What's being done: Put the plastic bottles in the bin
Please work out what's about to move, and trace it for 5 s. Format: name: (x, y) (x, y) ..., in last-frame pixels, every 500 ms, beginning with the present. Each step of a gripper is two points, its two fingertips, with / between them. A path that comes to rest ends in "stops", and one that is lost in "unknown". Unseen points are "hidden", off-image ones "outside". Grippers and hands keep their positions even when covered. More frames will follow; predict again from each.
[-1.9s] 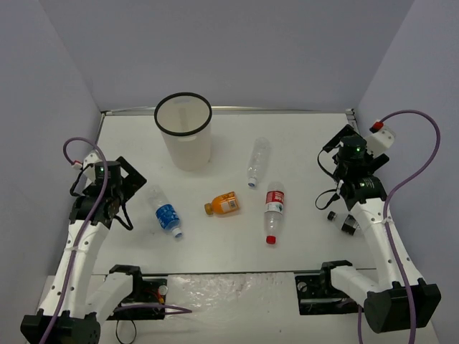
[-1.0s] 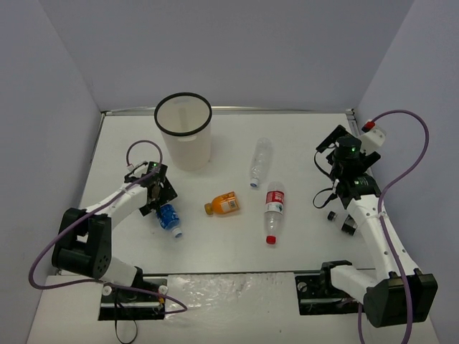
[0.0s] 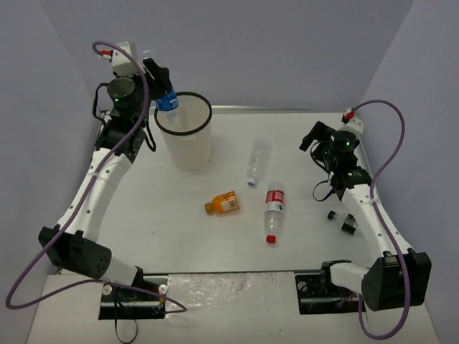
blue-label water bottle: (163, 88) (181, 121) (186, 133) stops
clear unlabeled bottle: (257, 162) (260, 162) (259, 162) (257, 160) (253, 141) (216, 91) (193, 98) (191, 133) stops
robot's left gripper: (153, 74)/(165, 71) (172, 85)/(196, 82) (156, 85)/(183, 85) (127, 178)/(151, 166) (123, 183)/(147, 169) (121, 184)/(145, 170) (118, 184)/(142, 169) (122, 183)/(146, 170) (152, 174)/(177, 172) (214, 190)/(224, 209) (227, 190)/(235, 207)
robot's right gripper: (306, 140)/(329, 150) (283, 146)/(306, 151) (269, 144)/(291, 150) (256, 149)/(275, 156) (257, 143)/(267, 146) (219, 61)/(233, 58) (171, 78)/(183, 72) (171, 80)/(197, 71) (302, 95)/(325, 106) (310, 143)/(330, 155) (312, 141)/(333, 152)

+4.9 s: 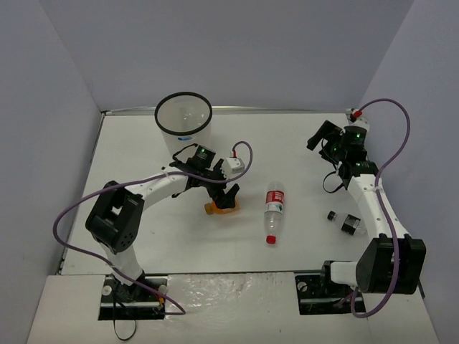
orange juice bottle: (223, 204) (223, 198) (225, 174) (180, 109) hidden (186, 135) stops
red-label water bottle: (274, 211) (274, 211) (274, 211) (274, 211) (274, 211) (274, 211) (274, 211) (274, 211) (274, 211) (270, 196) (254, 147)
robot's left gripper: (226, 189)/(234, 206) (220, 196)/(229, 211) (222, 171)/(230, 182) (187, 104)/(203, 109) (163, 100)/(178, 99) (161, 98)/(186, 97) (145, 100)/(173, 96) (126, 162)/(153, 153) (122, 169)/(148, 159) (120, 171)/(146, 161) (118, 171)/(144, 160)
robot's right gripper: (311, 141)/(332, 153) (314, 140)/(335, 152) (317, 140)/(339, 152) (318, 141)/(340, 152) (318, 141)/(340, 152) (317, 142)/(339, 154) (294, 147)/(317, 155) (269, 173)/(292, 178) (263, 188)/(287, 191) (272, 190)/(282, 191) (253, 129)/(262, 129)

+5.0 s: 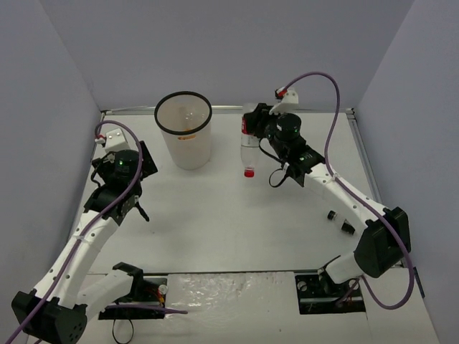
red-label water bottle: (250, 139) (212, 75) (187, 84) (174, 111) (171, 121) stops
robot's left gripper: (118, 171)/(144, 160) (119, 173)/(146, 162) (122, 172)/(149, 162) (127, 171)/(153, 161) (129, 171)/(155, 161) (133, 168)/(158, 159) (140, 169)/(165, 161) (141, 169)/(165, 161) (139, 168)/(164, 161) (139, 168)/(164, 161) (135, 169)/(160, 161)
robot's right gripper: (248, 115)/(258, 115) (210, 55)/(219, 53) (189, 62)/(198, 62) (165, 84)/(186, 79) (185, 72)/(210, 69) (308, 109)/(334, 121) (361, 173)/(375, 195) (370, 186)/(375, 213) (351, 201)/(353, 227) (347, 206)/(349, 230) (348, 213)/(350, 227)

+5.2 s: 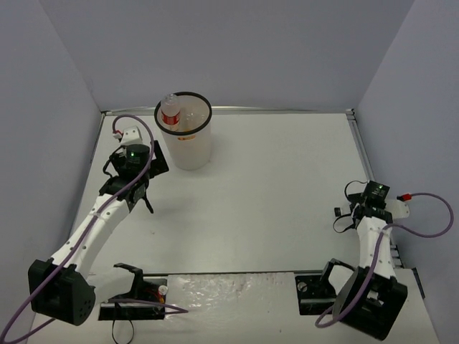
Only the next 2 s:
small black-label bottle: (356, 210) (276, 117) (199, 103) (191, 109) (189, 107)
robot's left gripper: (134, 168)/(159, 160) (125, 169)/(150, 159) (120, 170)/(145, 158) stops
robot's right gripper: (354, 203)/(357, 217) (253, 101)/(267, 105) (185, 99)/(199, 98) (180, 103)/(203, 102) (193, 90)/(220, 88)

